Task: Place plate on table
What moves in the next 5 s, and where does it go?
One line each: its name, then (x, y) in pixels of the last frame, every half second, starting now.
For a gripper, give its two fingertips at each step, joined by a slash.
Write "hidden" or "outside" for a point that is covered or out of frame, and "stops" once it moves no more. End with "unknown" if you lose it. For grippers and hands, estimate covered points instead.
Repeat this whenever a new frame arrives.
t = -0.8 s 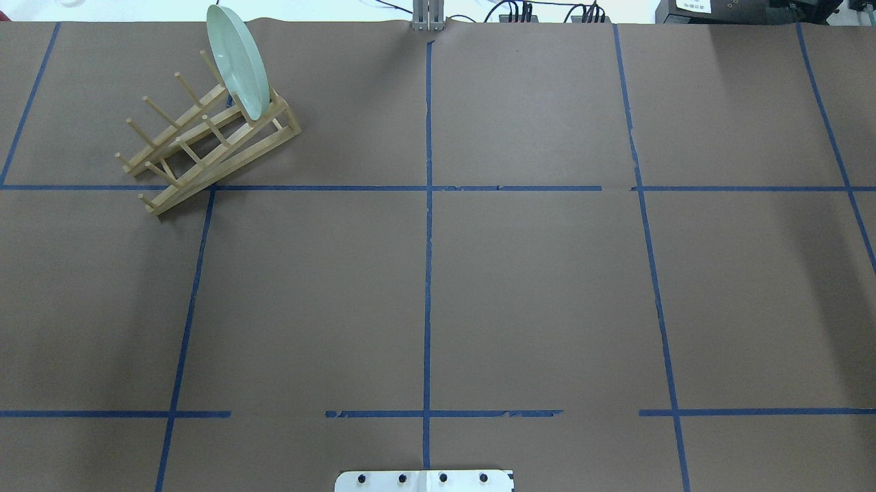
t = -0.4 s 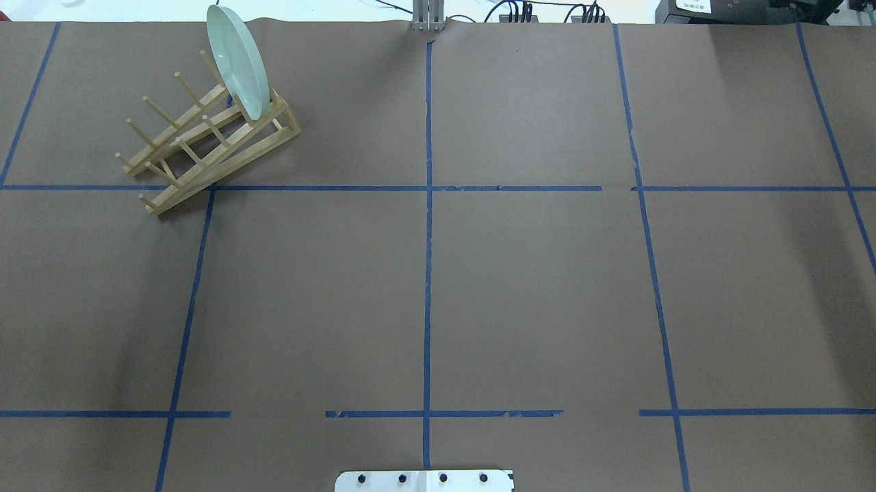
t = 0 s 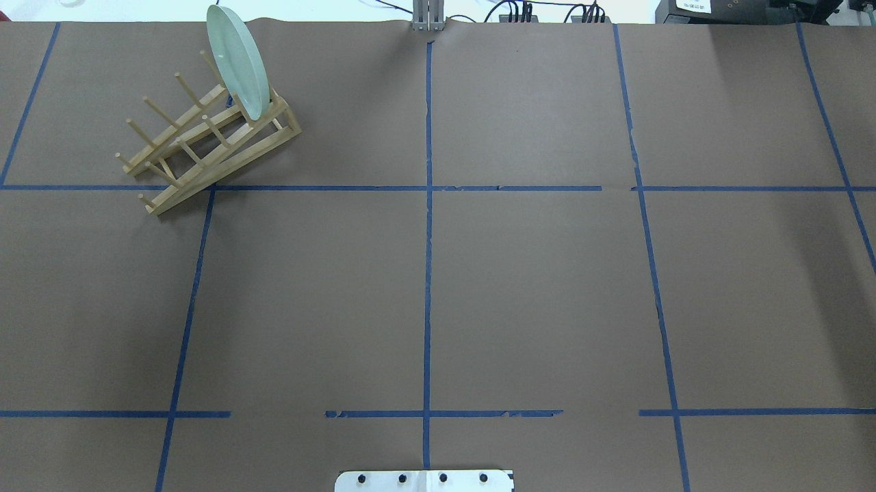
pale green plate: (238, 61) (238, 61) (238, 61) (238, 61) (238, 61) (232, 54) (211, 32) (191, 10) (187, 11) (194, 29) (220, 80)
black robot gripper: outside outside (82, 48)/(119, 18) (142, 44)/(176, 10) (217, 38)/(246, 2) (231, 34)/(257, 3) outside outside outside outside (229, 44)/(242, 46)

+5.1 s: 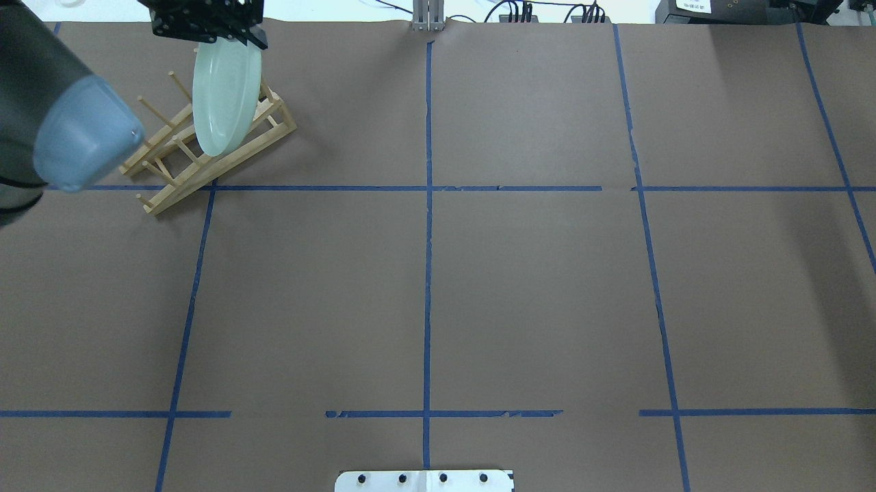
pale green plate: (226, 92) (261, 201) (280, 254) (290, 277) (296, 287) stops
black robot gripper: (229, 44)/(242, 46) (285, 172)/(293, 178) (318, 257)/(322, 265) (329, 279)/(334, 297) (299, 214)/(308, 222) (151, 72)/(160, 56) outside outside outside outside outside

